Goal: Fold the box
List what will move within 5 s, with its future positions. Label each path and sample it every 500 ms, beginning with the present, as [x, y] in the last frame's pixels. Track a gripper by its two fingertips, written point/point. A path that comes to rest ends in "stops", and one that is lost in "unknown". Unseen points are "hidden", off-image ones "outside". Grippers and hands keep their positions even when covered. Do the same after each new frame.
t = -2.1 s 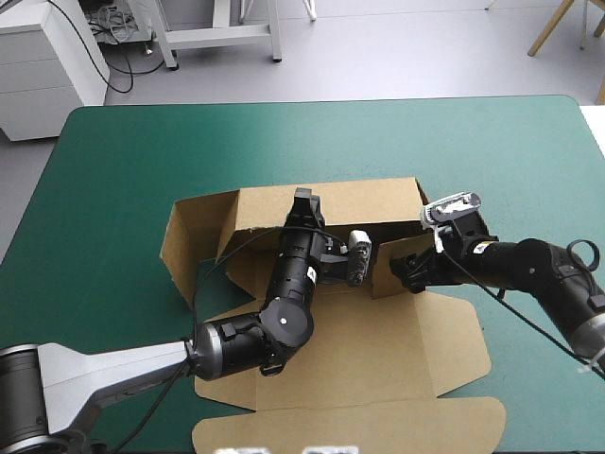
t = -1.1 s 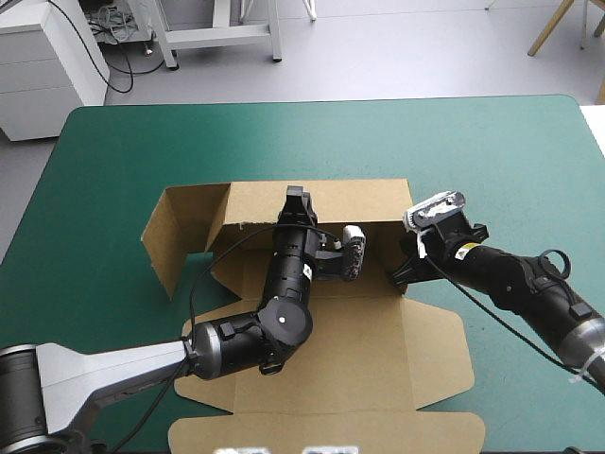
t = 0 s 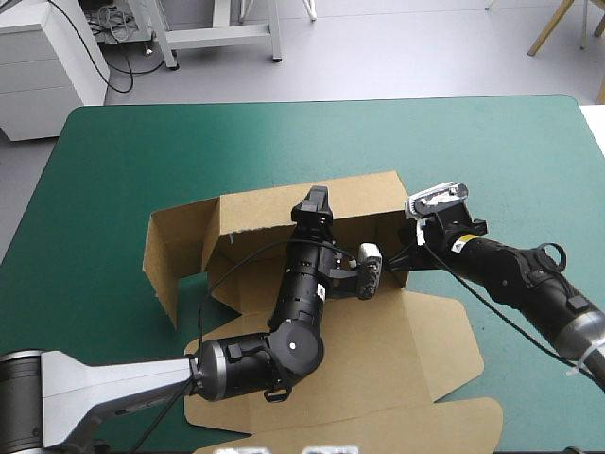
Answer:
brown cardboard box: [326, 317] [330, 311] [334, 305] [337, 300] [340, 300] [345, 305] [335, 315] [334, 319] [338, 318] [343, 317] [344, 317]
left gripper: [317, 201]/[315, 218] [292, 202]/[283, 217] [267, 203]/[252, 216] [214, 207]/[196, 220] [91, 220]/[85, 241] [92, 222]/[91, 246] [94, 217]/[95, 241] [94, 214]/[97, 238] stops
right gripper: [394, 236]/[402, 230] [395, 223]/[403, 218] [395, 210]/[404, 205] [396, 200]/[405, 196] [403, 198]/[412, 195] [414, 204]/[424, 201] [411, 223]/[422, 222] [408, 221]/[420, 220] [405, 203]/[418, 202] [402, 185]/[416, 184] [418, 188]/[432, 188]

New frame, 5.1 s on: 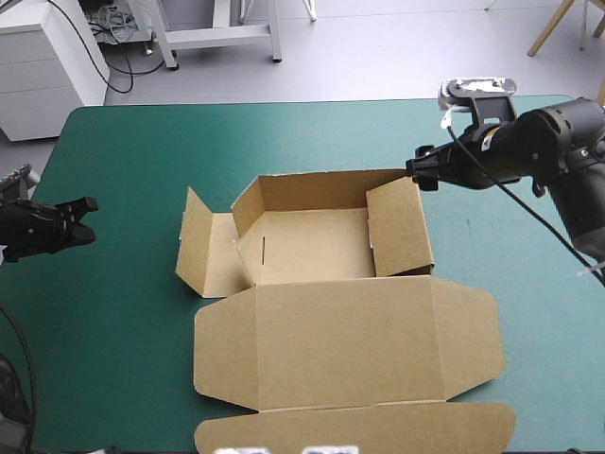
brown cardboard box: [344, 317] [344, 317] [344, 317] [348, 301] [360, 259] [364, 245] [354, 241] [340, 236] [333, 233] [338, 234] [342, 236]
left gripper: [93, 212]/[95, 236] [93, 212]/[95, 236] [93, 212]/[95, 235] [93, 212]/[96, 235] [94, 215]/[96, 235] [104, 225]/[107, 236] [134, 209]/[137, 217] [170, 184]/[172, 191] [202, 167]/[203, 175] [226, 169]/[227, 176] [248, 170]/[248, 179]
right gripper: [422, 189]/[435, 189] [406, 217]/[416, 217] [391, 234]/[399, 233] [405, 223]/[413, 221] [446, 175]/[457, 173] [464, 165]/[476, 162] [448, 160]/[460, 157] [422, 153]/[434, 150] [405, 149]/[417, 146] stops

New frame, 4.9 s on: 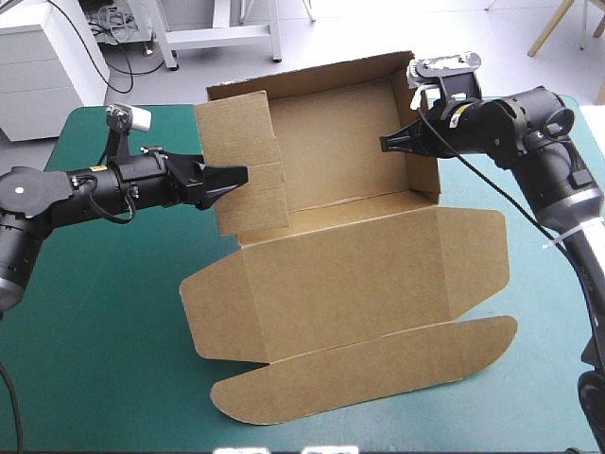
brown cardboard box: [342, 235] [340, 245] [337, 253] [337, 253] [342, 257] [334, 287] [334, 304] stops
left gripper: [247, 170]/[248, 178] [253, 172]/[251, 185] [260, 174]/[255, 190] [255, 178]/[250, 191] [235, 188]/[226, 189] [254, 195]/[243, 196] [262, 215]/[251, 214] [270, 210]/[260, 209] [280, 185]/[273, 185] [251, 137]/[243, 138] [193, 162]/[185, 163]
right gripper: [409, 150]/[421, 148] [399, 156]/[410, 152] [390, 160]/[401, 156] [389, 161]/[400, 157] [400, 168]/[411, 165] [409, 195]/[422, 194] [407, 217]/[419, 216] [396, 216]/[407, 216] [381, 200]/[391, 200] [388, 188]/[399, 188] [391, 194]/[402, 194]

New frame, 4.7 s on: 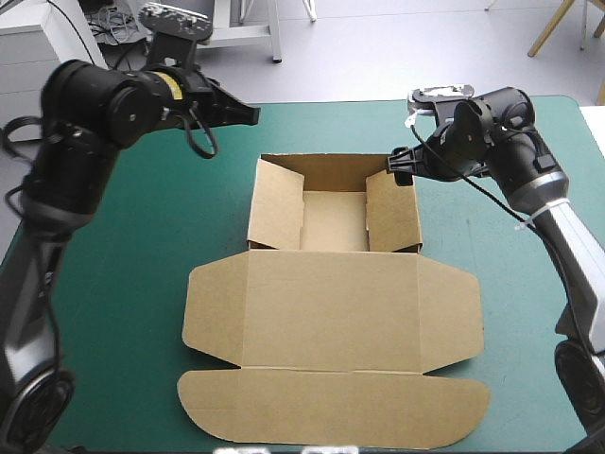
brown cardboard box: [334, 305] [334, 305] [334, 305] [334, 304] [378, 269] [422, 235] [461, 246] [501, 258] [525, 265] stops
left gripper: [226, 109]/[217, 111] [168, 203]/[160, 203] [112, 294]/[105, 292] [104, 303]/[97, 301] [104, 303]/[97, 301] [104, 303]/[97, 301] [97, 299]/[90, 297] [89, 295]/[83, 293] [88, 300]/[81, 298] [94, 321]/[87, 319] [100, 339]/[93, 336]
right gripper: [398, 184]/[409, 184] [386, 202]/[396, 202] [375, 220]/[383, 219] [376, 227]/[384, 226] [436, 197]/[446, 197] [495, 167]/[508, 168] [531, 165]/[545, 174] [567, 162]/[582, 179] [574, 182]/[589, 198] [538, 235]/[549, 241] [514, 285]/[522, 282]

